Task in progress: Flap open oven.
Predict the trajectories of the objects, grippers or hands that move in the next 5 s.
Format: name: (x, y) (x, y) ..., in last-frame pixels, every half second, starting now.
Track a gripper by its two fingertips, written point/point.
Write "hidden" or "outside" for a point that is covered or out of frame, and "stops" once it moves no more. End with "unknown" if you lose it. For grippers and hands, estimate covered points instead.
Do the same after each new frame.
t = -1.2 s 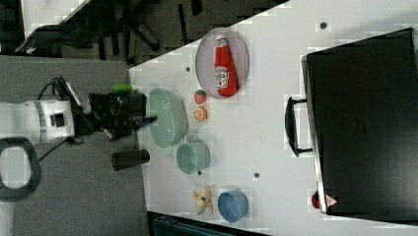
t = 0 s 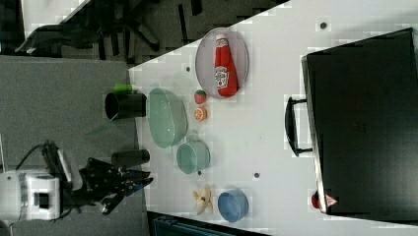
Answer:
oven door with black handle: (308, 127) (308, 127) (308, 127) (308, 127) (308, 127) (308, 127) (306, 126) (302, 125) (299, 124) stops
robot gripper: (150, 173)/(153, 180) (190, 159)/(188, 165) (230, 146)/(225, 151) (270, 139)/(264, 143) (309, 132)/(302, 136) (310, 129)/(304, 132) (305, 126)/(300, 127) (295, 125)/(291, 126) (288, 126)/(285, 128) (282, 127)/(278, 129) (269, 119)/(267, 120)

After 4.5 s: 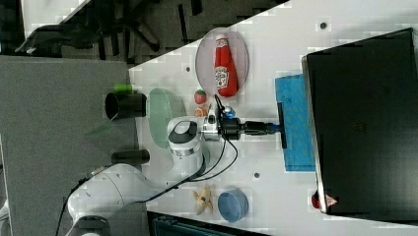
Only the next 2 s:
robot gripper: (282, 128)/(279, 129) (270, 119)/(267, 120) (246, 116)/(245, 118) (214, 118)/(214, 121) (182, 119)/(183, 124)

